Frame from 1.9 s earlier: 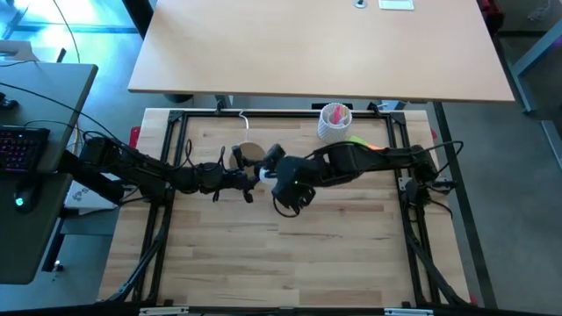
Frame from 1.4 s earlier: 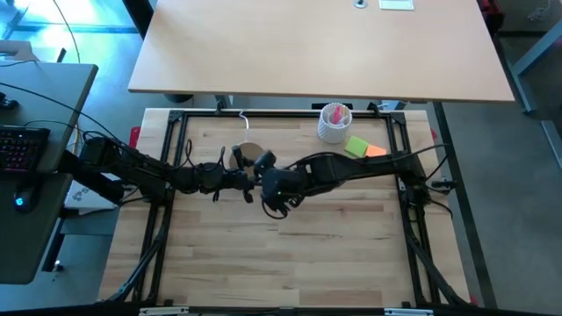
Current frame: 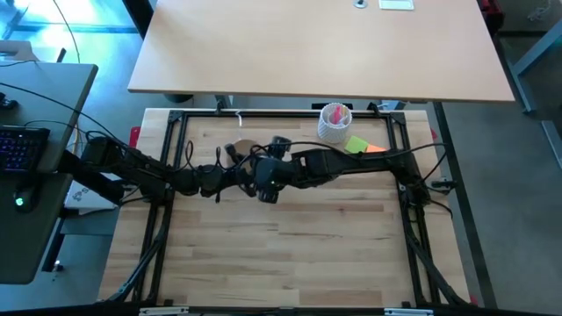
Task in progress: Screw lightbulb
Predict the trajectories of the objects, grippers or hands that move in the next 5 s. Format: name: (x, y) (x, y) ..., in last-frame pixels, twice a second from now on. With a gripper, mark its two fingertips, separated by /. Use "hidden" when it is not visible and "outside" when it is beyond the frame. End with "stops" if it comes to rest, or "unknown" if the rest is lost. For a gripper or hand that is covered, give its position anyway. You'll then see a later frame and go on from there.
robot's right gripper: (256, 179)/(262, 158) (265, 181)/(252, 164) (269, 180)/(258, 164) (259, 172)/(262, 157) (254, 168)/(261, 151) (252, 171)/(253, 149) (271, 175)/(258, 161) (262, 174)/(259, 159) (253, 170)/(259, 155) (256, 173)/(259, 158) (252, 171)/(256, 151)

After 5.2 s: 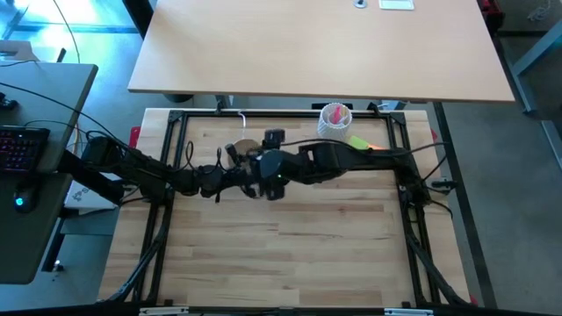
robot's right gripper: (256, 172)/(256, 151) (273, 184)/(261, 169) (259, 177)/(261, 160) (253, 173)/(257, 155) (269, 179)/(260, 166) (267, 181)/(261, 165) (262, 170)/(269, 155) (270, 175)/(278, 160) (268, 173)/(275, 158) (268, 170)/(273, 154) (263, 169)/(269, 150)

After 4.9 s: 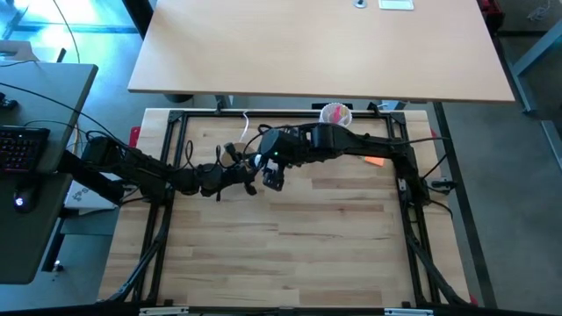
white lightbulb: (263, 162) (263, 165) (265, 177) (266, 178) (267, 178) (267, 176) (264, 183) (265, 180) stops
lamp socket with round wooden base: (241, 158) (243, 160) (250, 167) (246, 165) (244, 164) (242, 165) (247, 169) (245, 168) stops
robot's left gripper: (262, 154)/(266, 163) (265, 159)/(268, 168) (270, 170)/(271, 180) (269, 168)/(271, 178) (269, 167)/(271, 177) (269, 167)/(271, 177) (270, 170)/(271, 179) (269, 166)/(270, 175) (269, 166)/(270, 175) (268, 165)/(270, 175) (271, 170)/(272, 180)
robot's right gripper: (263, 168)/(270, 150) (266, 171)/(264, 157) (269, 187)/(259, 176) (261, 184)/(261, 162) (268, 187)/(278, 167) (270, 187)/(268, 170) (272, 196)/(261, 185) (269, 199)/(272, 178) (267, 184)/(277, 167) (268, 183)/(274, 167) (276, 189)/(267, 178)

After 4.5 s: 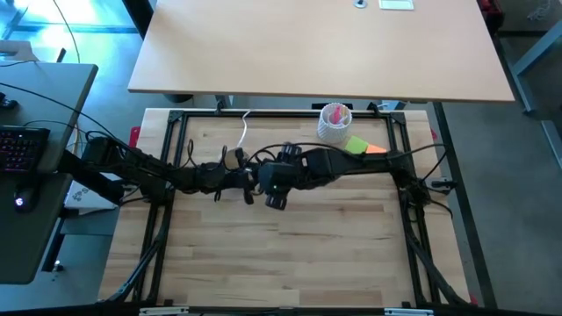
white lightbulb: (268, 174) (268, 177) (269, 180) (270, 177) (272, 175) (273, 175) (272, 175) (272, 180) (272, 186) stops
robot's left gripper: (268, 165)/(270, 175) (271, 170)/(272, 180) (271, 169)/(272, 178) (270, 168)/(271, 177) (270, 168)/(271, 178) (270, 169)/(271, 178) (270, 168)/(272, 177) (270, 168)/(271, 177) (272, 177)/(271, 187) stops
robot's right gripper: (268, 183)/(274, 167) (276, 189)/(267, 178) (266, 196)/(259, 182) (274, 189)/(275, 168) (295, 194)/(300, 176) (290, 198)/(302, 185) (272, 183)/(284, 170) (269, 180)/(277, 166) (276, 193)/(270, 181) (275, 201)/(274, 180) (275, 194)/(287, 179)

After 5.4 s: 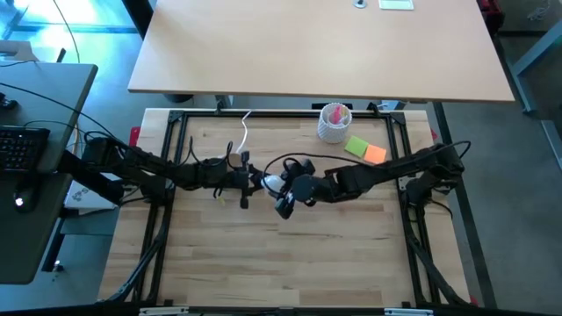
white lightbulb: (273, 184) (272, 188) (270, 189) (268, 188) (267, 188) (265, 187) (262, 186) (259, 185) (258, 184) stops
lamp socket with round wooden base: (241, 174) (240, 171) (245, 169) stops
robot's right gripper: (269, 193)/(278, 179) (273, 192)/(272, 178) (275, 198)/(271, 181) (272, 200)/(278, 178) (266, 199)/(276, 182) (263, 193)/(268, 179) (267, 195)/(263, 184) (264, 202)/(261, 188) (260, 196)/(267, 176) (254, 190)/(260, 172) (254, 190)/(257, 176)

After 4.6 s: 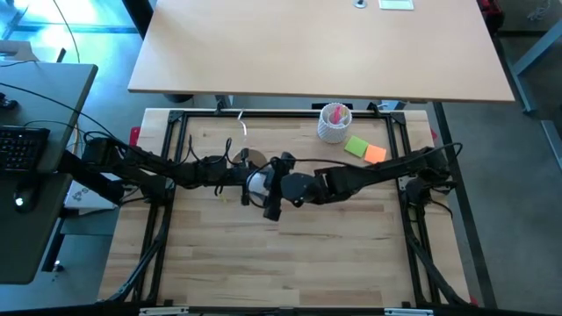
white lightbulb: (258, 183) (261, 180) (263, 177) (261, 174) (261, 172) (257, 169) (253, 166) (259, 173) (266, 176) (270, 183) (271, 191)
lamp socket with round wooden base: (250, 167) (248, 172) (245, 177) (246, 177) (248, 175) (251, 173) (252, 169) (251, 162) (251, 162) (253, 167) (255, 171)
robot's left gripper: (271, 172)/(271, 182) (271, 177)/(271, 186) (270, 186)/(270, 188) (268, 181)/(268, 189) (262, 172)/(261, 182) (262, 171)/(261, 180) (258, 163)/(259, 170) (257, 162)/(258, 167) (261, 165)/(262, 169) (264, 173)/(264, 177) (265, 178)/(265, 182)
robot's right gripper: (253, 191)/(259, 173) (255, 192)/(255, 178) (253, 198)/(250, 186) (256, 194)/(255, 181) (256, 194)/(255, 181) (255, 196)/(255, 182) (257, 181)/(265, 161) (254, 181)/(261, 161) (259, 182)/(266, 163) (268, 191)/(264, 173) (264, 204)/(259, 186)

